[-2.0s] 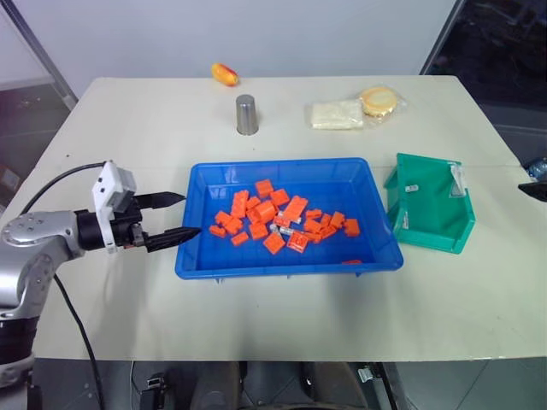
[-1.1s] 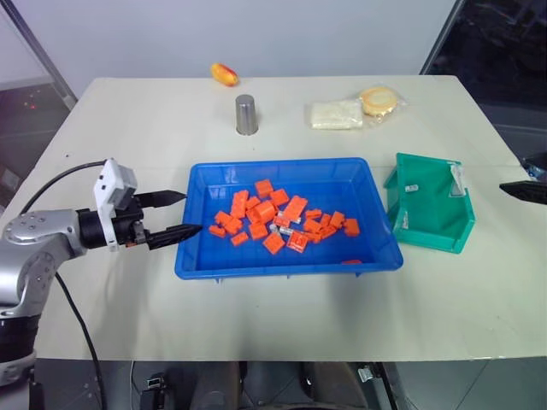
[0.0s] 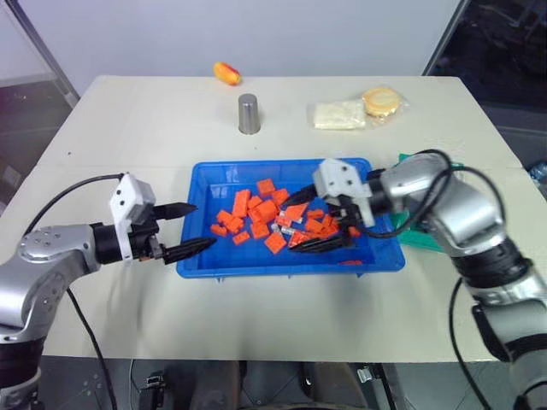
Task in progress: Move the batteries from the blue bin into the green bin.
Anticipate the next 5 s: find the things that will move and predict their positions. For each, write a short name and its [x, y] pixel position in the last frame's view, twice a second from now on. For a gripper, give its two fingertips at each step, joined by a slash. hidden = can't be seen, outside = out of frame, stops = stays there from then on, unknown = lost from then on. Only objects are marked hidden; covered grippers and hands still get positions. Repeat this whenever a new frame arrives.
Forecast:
white battery: [290, 217] [290, 217] hidden hidden [291, 216] [291, 216] [290, 216] [290, 215] hidden hidden [302, 202]
square orange block: [274, 243] [274, 243] [274, 243] [272, 242] [250, 200] [220, 195] stops
long orange block: [295, 208] hidden [294, 207] [295, 205] [296, 205] [295, 205] [295, 205] hidden [304, 192] stops
hollow square orange block: [297, 242] [297, 242] [297, 242] [297, 238] [297, 237] [297, 237] [297, 237] [297, 236] [298, 239] [301, 246] [305, 250]
left gripper: [198, 208]/[217, 239] [191, 200]/[214, 231] [189, 194]/[214, 226] [189, 192]/[214, 224] [191, 194]/[216, 224] [191, 195]/[217, 225] [192, 196]/[217, 226] [197, 196]/[222, 225] [197, 195]/[223, 224] [197, 194]/[223, 223] [208, 186]/[231, 220]
right gripper: [280, 205]/[288, 249] [263, 205]/[274, 245] [269, 225]/[289, 262] [267, 228]/[276, 252] [247, 185]/[250, 210] [252, 170]/[252, 209] [274, 207]/[276, 247] [274, 223]/[278, 259] [273, 218]/[277, 245] [264, 224]/[266, 231] [271, 177]/[272, 184]

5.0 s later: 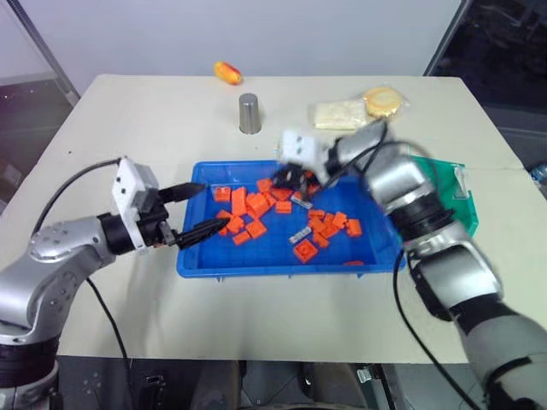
white battery: hidden hidden hidden [406, 203] hidden hidden hidden [418, 214] [412, 211] hidden hidden
white battery: [300, 235] [303, 236] [303, 236] [297, 236] [300, 236] [301, 236] [294, 231] [355, 154] [426, 189] [437, 222] hidden
left gripper: [208, 186]/[231, 220] [246, 176]/[258, 217] [247, 173]/[258, 209] [233, 177]/[246, 213] [217, 191]/[233, 227] [208, 200]/[226, 235] [207, 197]/[225, 234] [217, 166]/[234, 202] [237, 160]/[250, 195] [235, 162]/[248, 196] [222, 162]/[241, 197]
right gripper: [271, 177]/[272, 184] [396, 154]/[393, 163] [450, 185]/[445, 196] [402, 126]/[384, 168] [336, 174]/[335, 214] [296, 203]/[304, 243] [292, 225]/[293, 234] [356, 149]/[356, 159] [430, 184]/[427, 194] [416, 144]/[397, 175] [336, 154]/[327, 191]

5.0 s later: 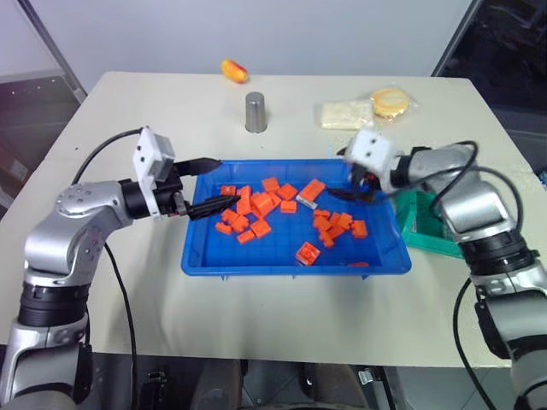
white battery: [307, 202] [303, 202] [302, 203] [306, 204] [312, 198] [318, 197] [320, 197] [315, 196] stops
long orange block: [312, 190] [308, 190] [303, 190] [304, 188] [327, 178] [334, 187] [337, 188] [331, 186] [332, 184] [334, 182] hidden
left gripper: [222, 162]/[241, 197] [218, 164]/[238, 197] [216, 164]/[237, 197] [216, 164]/[238, 197] [215, 164]/[237, 197] [216, 162]/[237, 196] [215, 163]/[237, 196] [214, 165]/[235, 197] stops
right gripper: [336, 154]/[327, 191] [315, 169]/[325, 210] [307, 176]/[318, 212] [308, 183]/[317, 204] [332, 174]/[340, 189] [332, 165]/[340, 201] [322, 175]/[312, 203] [322, 192]/[309, 214] [309, 196]/[295, 212] [313, 176]/[297, 194] [319, 188]/[306, 208]

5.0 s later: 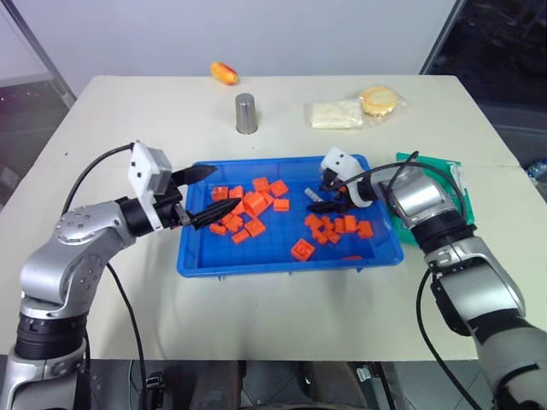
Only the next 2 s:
white battery: [315, 196] [310, 198] [355, 200] [400, 202] [421, 202]
left gripper: [217, 167]/[241, 199] [215, 173]/[239, 203] [228, 162]/[249, 193] [241, 152]/[258, 184] [238, 145]/[255, 176]
right gripper: [319, 188]/[306, 208] [309, 193]/[303, 202] [370, 179]/[352, 194] [430, 165]/[401, 187] [472, 152]/[437, 172]

